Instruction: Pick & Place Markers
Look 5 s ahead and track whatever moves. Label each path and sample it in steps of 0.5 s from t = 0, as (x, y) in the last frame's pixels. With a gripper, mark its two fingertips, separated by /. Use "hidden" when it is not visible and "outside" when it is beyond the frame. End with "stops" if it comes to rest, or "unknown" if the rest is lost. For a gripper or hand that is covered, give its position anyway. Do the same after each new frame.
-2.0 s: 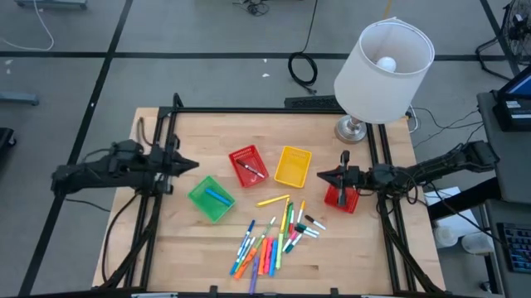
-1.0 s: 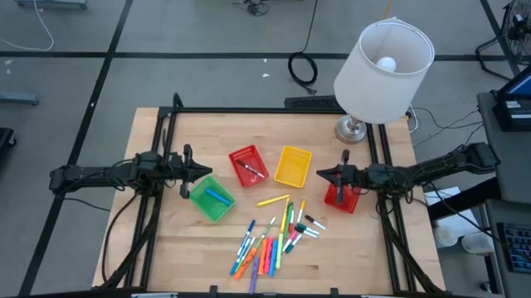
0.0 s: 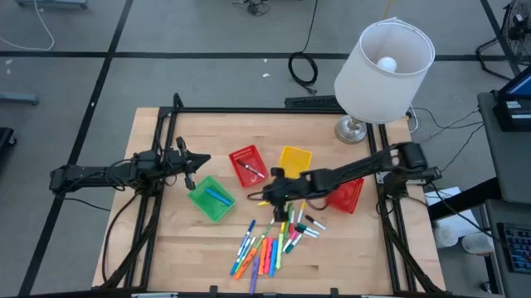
robot's right gripper: (261, 198)/(261, 197) (263, 209)/(262, 200) (264, 205)/(264, 198) (264, 206)/(263, 201) (263, 204)/(263, 203) (257, 205)/(257, 204) (263, 208)/(262, 205) (261, 207)/(258, 200) (264, 211)/(261, 206) (267, 212)/(266, 210) (262, 210)/(262, 208)

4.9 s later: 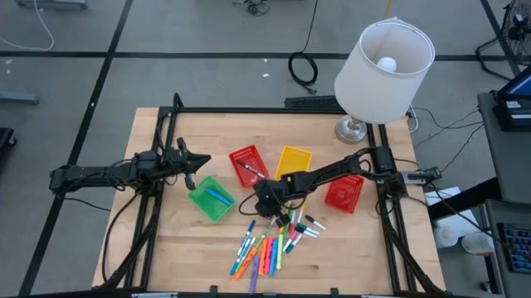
yellow marker: hidden hidden (286, 184) (289, 171) hidden hidden (292, 170) stops
robot's right gripper: (263, 210)/(262, 208) (260, 209)/(259, 208) (267, 196)/(266, 195) (282, 167)/(281, 166) (291, 171)/(290, 170) (291, 172)/(287, 167) (293, 167)/(290, 160) (342, 156)/(342, 156) (332, 181)/(332, 181) (328, 182)/(328, 182) (332, 176)/(332, 176)

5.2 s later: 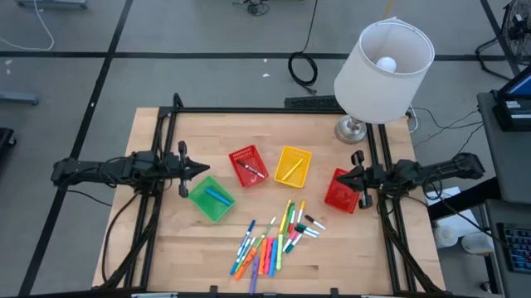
robot's right gripper: (338, 178)/(338, 178) (339, 178)/(339, 178) (338, 178)/(338, 178) (334, 181)/(334, 180) (329, 183)/(329, 183) (304, 205)/(304, 205) (307, 222)/(308, 220) (308, 224)/(310, 214) (307, 226)/(310, 216) stops

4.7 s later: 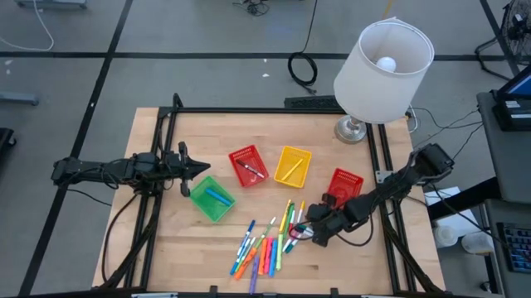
robot's right gripper: (309, 225)/(311, 217) (312, 222)/(312, 221) (304, 223)/(304, 222) (304, 213)/(304, 211) (335, 195)/(335, 193) (339, 203)/(338, 201) (337, 204)/(337, 203) (337, 203)/(335, 199) (331, 199)/(330, 195) (354, 166)/(354, 166) (353, 171)/(353, 171)

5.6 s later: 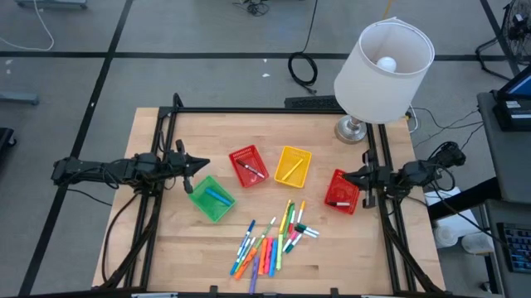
white marker with dark blue cap: (246, 238) (246, 238) (246, 238) (246, 238) (246, 238) (246, 238) (246, 238) (245, 236) (239, 232) (233, 229) (230, 228)
white marker with light blue cap: (241, 257) (241, 257) (241, 257) (241, 257) (241, 257) (241, 257) hidden (238, 254) (235, 251) stops
robot's left gripper: (210, 160)/(210, 161) (209, 158)/(210, 159) (210, 158)/(210, 159) (217, 169)/(217, 170) (231, 205)/(231, 206) (243, 254)/(244, 255) (251, 263)/(255, 272) (245, 265)/(249, 272) (247, 268)/(250, 275) (234, 256)/(237, 263) (235, 257)/(238, 263)

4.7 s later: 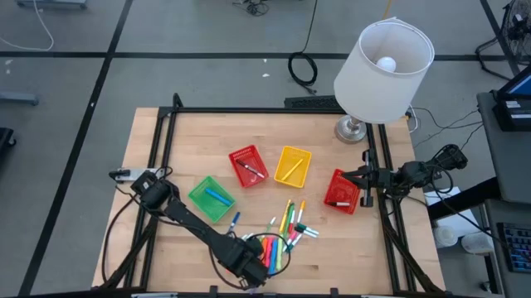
thick orange marker: hidden (242, 264) (243, 263) (249, 261) hidden (197, 148) (185, 147) hidden hidden hidden hidden
robot's left gripper: (237, 258)/(240, 264) (238, 259)/(241, 266) (240, 261)/(242, 265) (239, 258)/(241, 261) (240, 219)/(241, 222) (218, 156)/(218, 159) (186, 145)/(187, 148) (205, 163)/(204, 166) (209, 185)/(207, 187) (210, 201)/(208, 203) (205, 201)/(204, 203)

